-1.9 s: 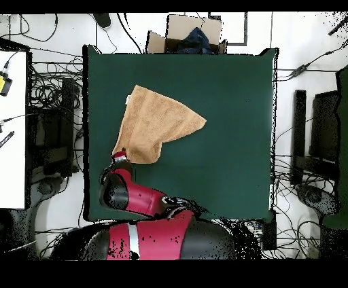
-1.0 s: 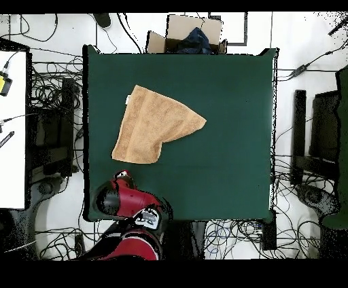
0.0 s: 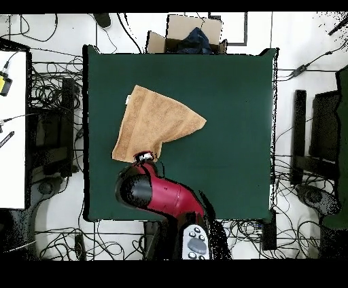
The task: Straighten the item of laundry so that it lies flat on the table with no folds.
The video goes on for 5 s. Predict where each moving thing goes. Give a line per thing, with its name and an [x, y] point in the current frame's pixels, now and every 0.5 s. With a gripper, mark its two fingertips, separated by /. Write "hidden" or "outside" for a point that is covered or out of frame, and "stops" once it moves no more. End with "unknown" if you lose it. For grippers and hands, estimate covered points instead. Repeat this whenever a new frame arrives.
tan towel: [152, 124] [152, 124] [152, 124] [152, 124] [151, 124] [150, 118] [146, 106] [144, 101] stops
gripper: [153, 152]/[158, 162] [157, 145]/[161, 155] [158, 137]/[163, 146] [155, 131]/[159, 140] [149, 123]/[153, 132] [147, 115]/[151, 123] [143, 101]/[147, 110] [144, 100]/[148, 109] [151, 124]/[155, 134] [147, 130]/[152, 140] [143, 133]/[148, 143]

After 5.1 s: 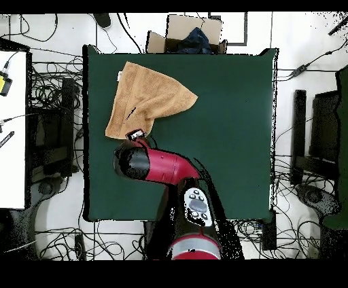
gripper: [143, 134]/[148, 144] [150, 142]/[155, 151] [163, 150]/[168, 159] [165, 144]/[170, 152] [165, 124]/[169, 133] [156, 113]/[160, 122] [155, 112]/[159, 121] [160, 114]/[163, 124] [156, 116]/[159, 125] stops

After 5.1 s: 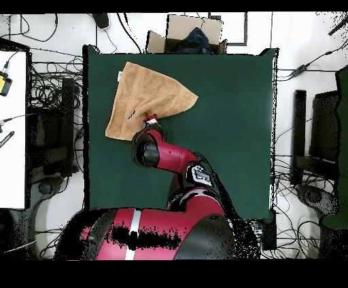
gripper: [158, 117]/[162, 126] [172, 126]/[178, 134] [196, 145]/[202, 153] [199, 145]/[204, 153] [186, 139]/[191, 147] [168, 132]/[173, 141] [153, 126]/[158, 135] [143, 118]/[148, 126] [136, 114]/[141, 123] [133, 121]/[138, 130] [132, 123]/[136, 131]

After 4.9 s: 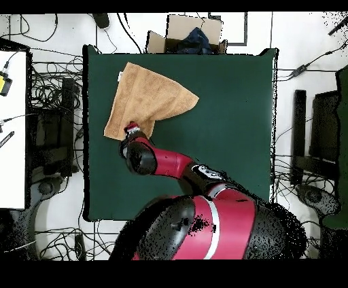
tan towel: [144, 102] [144, 101] [144, 101] [144, 101] [144, 101] [144, 101] [144, 101] [144, 101] [146, 101] [152, 100] [158, 101]
gripper: [132, 124]/[137, 132] [132, 123]/[136, 131] [135, 130]/[136, 130] [136, 130]/[136, 130] [136, 130]/[136, 130] [136, 130]/[136, 130] [137, 130]/[137, 130] [137, 130]/[137, 130] [140, 130]/[140, 130] [153, 130]/[153, 130] [166, 132]/[166, 132]

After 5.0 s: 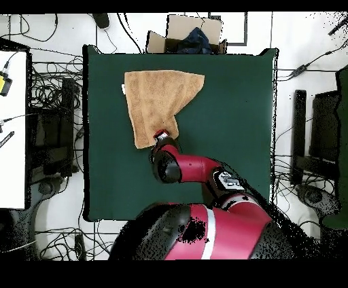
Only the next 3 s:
tan towel: [158, 102] [159, 103] [159, 107] [161, 119] [162, 132] [160, 143] [160, 147]
gripper: [167, 132]/[167, 132] [167, 134]/[167, 134] [164, 142]/[164, 142] [162, 154]/[162, 154] [160, 167]/[160, 167] [156, 178]/[156, 178] [156, 181]/[156, 181]

